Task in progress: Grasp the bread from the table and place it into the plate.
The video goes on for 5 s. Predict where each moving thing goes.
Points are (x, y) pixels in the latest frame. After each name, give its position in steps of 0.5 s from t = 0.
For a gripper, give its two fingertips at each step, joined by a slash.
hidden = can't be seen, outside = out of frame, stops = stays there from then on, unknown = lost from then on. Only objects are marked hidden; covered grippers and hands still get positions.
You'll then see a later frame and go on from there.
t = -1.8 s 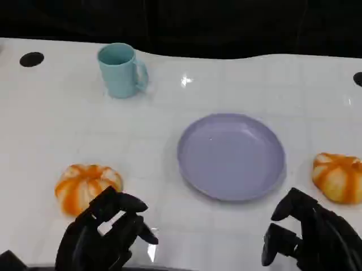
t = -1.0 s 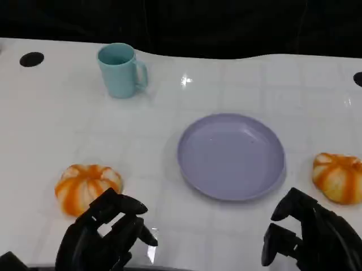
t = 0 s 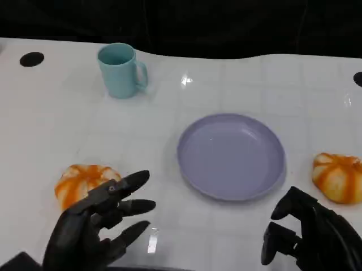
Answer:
orange striped bread roll: (88, 190) (88, 190) (88, 190) (88, 190) (88, 190) (88, 190) (90, 189) (92, 189) (93, 187) (97, 178) (107, 163)
left gripper: (149, 222)/(149, 173) (138, 223)/(141, 167) (128, 224)/(134, 160) (115, 221)/(124, 152) (103, 215)/(116, 151) (93, 212)/(111, 159) (91, 208)/(109, 163) (89, 204)/(107, 166) (88, 201)/(105, 171) (93, 194)/(105, 169) (104, 181)/(114, 156)

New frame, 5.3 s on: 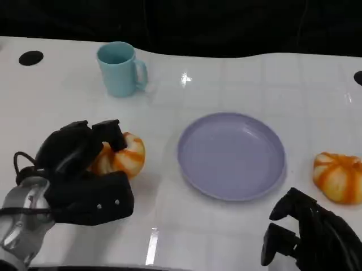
orange striped bread roll: (115, 156) (136, 142) (149, 140) (164, 139) (178, 137) (193, 137) (208, 137) (215, 140) (216, 147) (217, 153) (217, 153)
left gripper: (110, 174)/(121, 149) (131, 162)/(143, 134) (144, 159)/(156, 132) (158, 158)/(170, 130) (172, 155)/(184, 127) (187, 154)/(199, 128) (202, 153)/(214, 128) (212, 154)/(224, 123) (218, 158)/(230, 114) (223, 161)/(236, 106) (221, 164)/(227, 105)
right gripper: (264, 264)/(271, 219) (264, 263)/(270, 217) (263, 263)/(270, 218) (263, 263)/(269, 218) (262, 264)/(268, 219) (260, 266)/(266, 221) (259, 268)/(265, 222) stops

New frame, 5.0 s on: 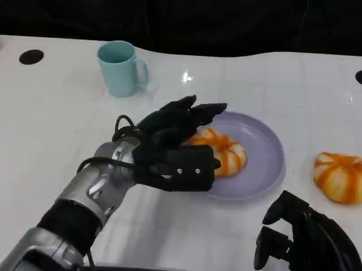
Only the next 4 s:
left gripper: (221, 164)/(227, 105) (215, 171)/(221, 105) (201, 167)/(208, 127) (180, 175)/(187, 156) (163, 192)/(173, 183) (152, 208)/(170, 201) (141, 212)/(163, 208) (134, 215)/(158, 212) (134, 215)/(157, 212)
right gripper: (257, 269)/(264, 223) (258, 268)/(265, 222) (259, 268)/(265, 222) (260, 268)/(266, 222) (261, 268)/(268, 222) stops

